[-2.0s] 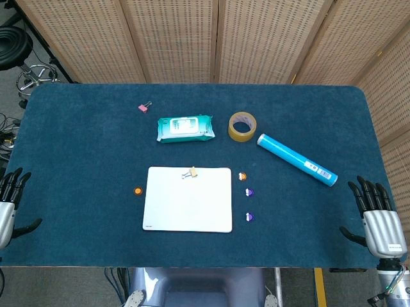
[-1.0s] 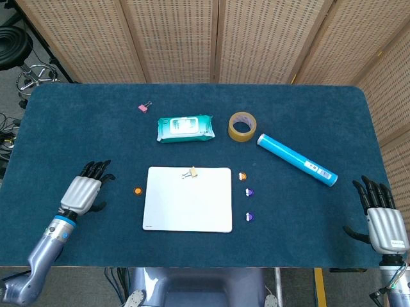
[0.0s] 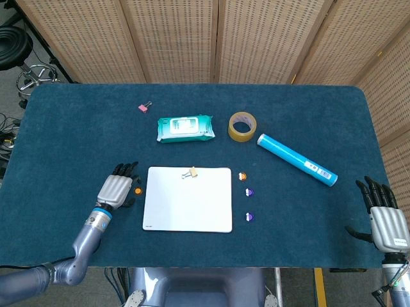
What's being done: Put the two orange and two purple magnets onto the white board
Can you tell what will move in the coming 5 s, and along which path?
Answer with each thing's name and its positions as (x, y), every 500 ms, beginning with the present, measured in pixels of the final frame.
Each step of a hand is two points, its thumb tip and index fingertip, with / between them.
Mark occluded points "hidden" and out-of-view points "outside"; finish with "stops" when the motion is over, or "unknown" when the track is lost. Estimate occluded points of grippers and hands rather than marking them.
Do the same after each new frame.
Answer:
orange round magnet: (138, 191) (138, 191) (138, 191) (135, 191) (139, 185) (153, 183) (162, 183) stops
left robot hand: (135, 200)/(140, 182) (137, 197)/(142, 182) (138, 196)/(141, 185) (136, 195)/(139, 185) (138, 190)/(142, 180) (152, 189)/(156, 179) (163, 190)/(168, 174) (159, 191)/(166, 162) (115, 190)/(117, 152) (69, 201)/(60, 158) (55, 205)/(41, 161)
right robot hand: (346, 227)/(357, 181) (347, 227)/(357, 181) (347, 227)/(357, 182) (347, 227)/(358, 182) (347, 228)/(357, 182) (348, 227)/(359, 181) (349, 226)/(360, 181) (347, 227)/(358, 181) (326, 225)/(329, 184) (279, 211)/(270, 176) (248, 199)/(235, 169)

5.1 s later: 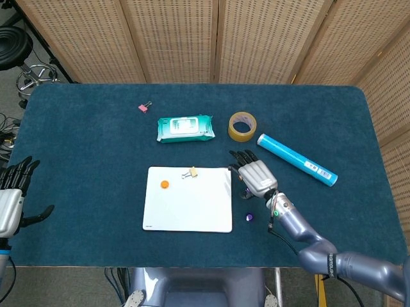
orange round magnet: (242, 176) (242, 176) (242, 176) (242, 176) (242, 176) (242, 176) (244, 177) (226, 177) (203, 183) (192, 186) (189, 187)
left robot hand: (53, 206)/(39, 161) (52, 205)/(37, 161) (51, 205)/(36, 160) (50, 204)/(34, 160) (50, 204)/(34, 159) (49, 204)/(33, 159) (50, 205)/(34, 159) (49, 205)/(33, 160) (45, 205)/(29, 159) (43, 204)/(26, 159) (42, 204)/(25, 159)
right robot hand: (242, 196)/(229, 168) (246, 185)/(238, 165) (245, 184)/(239, 167) (244, 182)/(240, 170) (243, 181)/(240, 171) (243, 180)/(240, 171) (245, 181)/(242, 172) (227, 182)/(223, 173) (203, 189)/(199, 179) (193, 192)/(188, 183) (189, 192)/(185, 183)

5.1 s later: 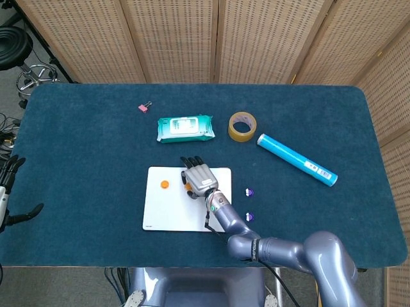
purple round magnet: (249, 192) (249, 192) (249, 192) (249, 192) (249, 192) (249, 192) (249, 192) (249, 193) (248, 193) (245, 193) (228, 196)
left robot hand: (42, 204)/(25, 159) (42, 204)/(23, 159) (44, 205)/(26, 160) (47, 207)/(31, 162) stops
right robot hand: (188, 192)/(184, 183) (191, 191)/(186, 181) (195, 189)/(188, 176) (216, 192)/(207, 174) (245, 199)/(236, 176) (250, 198)/(245, 181) (252, 198)/(249, 185) (251, 198)/(247, 188) (250, 198)/(248, 189) (247, 198)/(244, 188) (230, 202)/(226, 191)

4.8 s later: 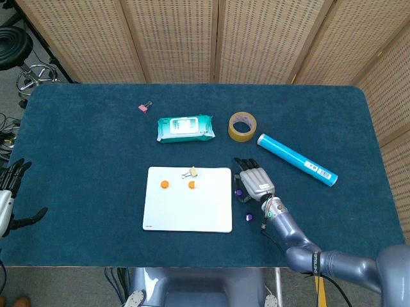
purple round magnet: (238, 193) (207, 202) (191, 205) (189, 207) stops
right robot hand: (240, 198)/(237, 188) (208, 209)/(204, 197) (192, 211)/(189, 200) (190, 213)/(186, 200) (193, 203)/(186, 194) (233, 208)/(221, 191) (244, 227)/(231, 204) (247, 224)/(238, 204) (250, 223)/(244, 207) (250, 222)/(247, 212) (248, 221)/(245, 211)

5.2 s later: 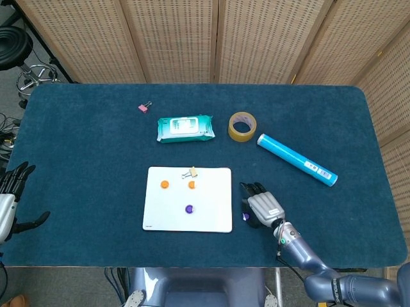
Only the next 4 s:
purple round magnet: (246, 217) (222, 212) (194, 210) (174, 211) (164, 210) stops
left robot hand: (49, 212)/(35, 166) (48, 212)/(33, 166) (46, 212)/(31, 166) (43, 212)/(26, 165) (38, 211)/(20, 164) (37, 210)/(18, 163) (38, 210)/(19, 163) (39, 211)/(22, 164) (45, 214)/(30, 167)
right robot hand: (248, 221)/(244, 211) (225, 218)/(220, 207) (197, 216)/(192, 204) (176, 217)/(172, 205) (167, 216)/(162, 205) (165, 212)/(158, 201) (169, 204)/(161, 193) (182, 195)/(174, 181) (231, 187)/(220, 145)

